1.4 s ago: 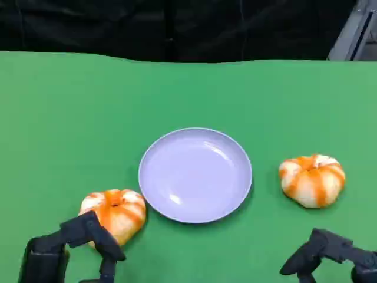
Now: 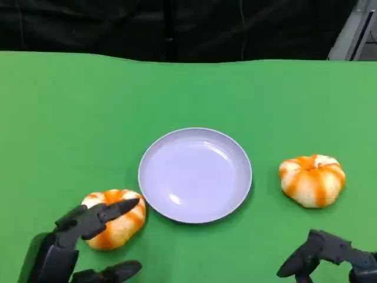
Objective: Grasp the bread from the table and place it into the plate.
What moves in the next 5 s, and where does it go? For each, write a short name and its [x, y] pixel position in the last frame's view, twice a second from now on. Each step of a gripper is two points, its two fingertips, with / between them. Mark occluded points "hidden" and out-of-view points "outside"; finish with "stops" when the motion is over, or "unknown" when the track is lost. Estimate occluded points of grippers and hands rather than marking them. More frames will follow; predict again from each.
orange-striped bread roll: [112, 218] [112, 218] [110, 218] [106, 219] [118, 203] [140, 177] [175, 164] [205, 192] stops
left gripper: [140, 265]/[139, 200] [137, 265]/[143, 195] [130, 259]/[140, 197] [121, 250]/[132, 205] [127, 230]/[140, 194] [145, 204]/[159, 170] [180, 190]/[195, 158] [191, 214]/[216, 143] [178, 229]/[196, 152] [143, 226]/[159, 192] [113, 273]/[130, 268]
right gripper: [301, 274]/[278, 275] [301, 275]/[278, 276] [301, 276]/[277, 276] [301, 275]/[276, 276] [300, 275]/[275, 275] [300, 273]/[275, 274] [299, 273]/[274, 273] [299, 273]/[274, 273] [299, 274]/[274, 274] [301, 278]/[276, 278] [303, 282]/[279, 282]

